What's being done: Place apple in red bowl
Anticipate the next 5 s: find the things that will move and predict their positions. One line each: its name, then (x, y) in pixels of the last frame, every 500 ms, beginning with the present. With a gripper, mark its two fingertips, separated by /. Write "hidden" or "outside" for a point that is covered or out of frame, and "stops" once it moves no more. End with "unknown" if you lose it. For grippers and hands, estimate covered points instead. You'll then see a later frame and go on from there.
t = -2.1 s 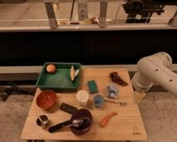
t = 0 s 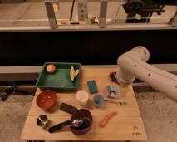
robot's right gripper: (122, 95)/(115, 76) (112, 90)/(105, 72) (103, 87)/(95, 70) (96, 84)/(87, 68) (90, 83)/(80, 67) (84, 82)/(74, 67) (78, 82)/(68, 67) (76, 82)/(66, 67) (71, 82)/(62, 67) (68, 81)/(58, 67) (62, 79)/(56, 71)

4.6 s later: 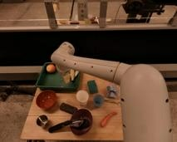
robot's right gripper: (68, 81)/(58, 67) (61, 77)/(57, 72) (55, 76)/(53, 75) (63, 75)/(55, 66) (67, 73)/(56, 61) (63, 73)/(51, 63) (61, 72)/(48, 64) (57, 72)/(44, 64) (57, 72)/(43, 65) (57, 72)/(44, 66) (52, 70)/(47, 68)

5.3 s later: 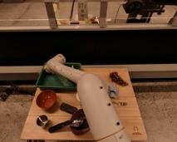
orange-red apple: (50, 68) (50, 66) (49, 71) (45, 78) (43, 88) (45, 91) (45, 102) (47, 102) stops
robot's right gripper: (49, 70)/(48, 69) (50, 67)/(49, 66) (49, 71)/(48, 70) (45, 78)/(44, 78) (46, 89)/(38, 86) (56, 94)/(38, 86) (56, 95)/(39, 87) (55, 93)/(38, 84) stops

